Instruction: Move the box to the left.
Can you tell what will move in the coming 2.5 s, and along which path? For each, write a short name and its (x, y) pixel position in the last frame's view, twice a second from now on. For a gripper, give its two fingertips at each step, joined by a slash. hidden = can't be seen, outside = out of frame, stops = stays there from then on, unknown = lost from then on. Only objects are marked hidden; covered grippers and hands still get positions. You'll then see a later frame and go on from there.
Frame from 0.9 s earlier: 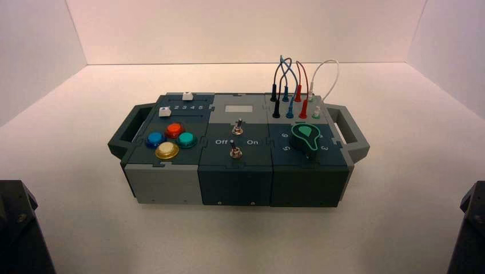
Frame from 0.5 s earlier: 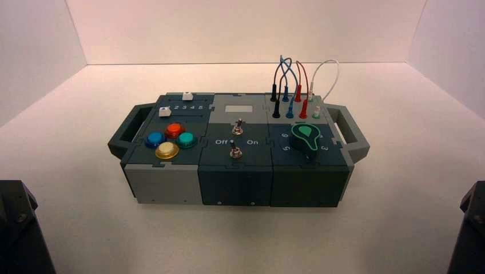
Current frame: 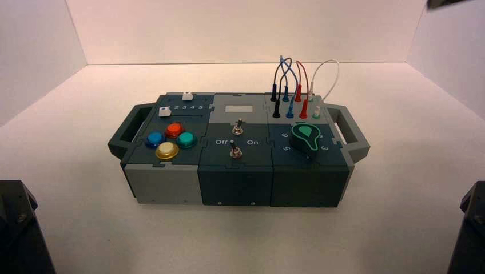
control box with buttons, switches and wires: (238, 148) (238, 148) (238, 148) (224, 148) (182, 150) (139, 153)
robot's left gripper: outside outside outside (111, 13)/(111, 13) (114, 21)/(114, 21) (115, 23)/(115, 23)
robot's right gripper: (440, 8)/(441, 8) (408, 71)/(409, 71) (370, 111)/(370, 111) (362, 136)/(362, 136) (313, 142)/(313, 142) (266, 139)/(266, 139)

